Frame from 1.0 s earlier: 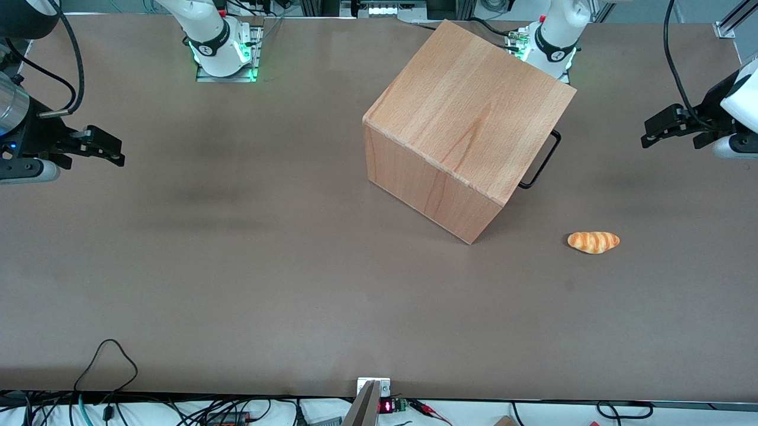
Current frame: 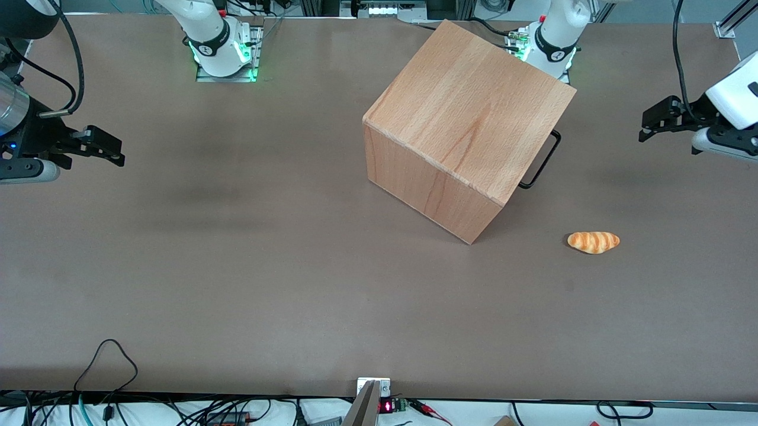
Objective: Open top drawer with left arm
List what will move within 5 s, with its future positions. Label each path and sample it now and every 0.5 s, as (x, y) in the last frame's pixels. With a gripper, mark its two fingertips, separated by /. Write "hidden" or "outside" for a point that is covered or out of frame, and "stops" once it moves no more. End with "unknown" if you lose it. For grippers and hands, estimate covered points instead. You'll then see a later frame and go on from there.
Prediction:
wooden top drawer with black handle: (476, 135) (476, 135) (476, 135) (476, 135) (476, 135) (476, 135) (486, 140) (520, 159) (555, 178) (568, 186) (568, 186)
gripper: (643, 137)/(691, 148) (608, 133)/(650, 153) (579, 145)/(616, 165) (562, 157)/(593, 180) (552, 155)/(581, 177) (542, 158)/(569, 181) (539, 172)/(566, 195) (574, 194)/(604, 217) (615, 216)/(650, 236) (635, 221)/(673, 241) (666, 177)/(711, 191)

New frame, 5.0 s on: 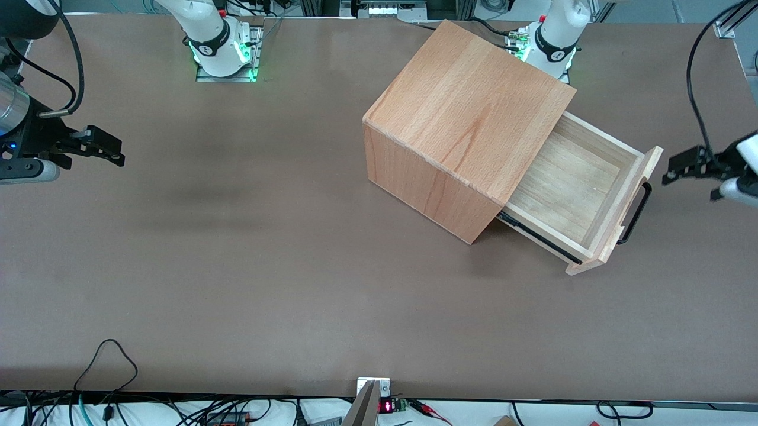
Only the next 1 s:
gripper: (665, 180)/(710, 195) (663, 137)/(712, 141) (665, 135)/(714, 139)

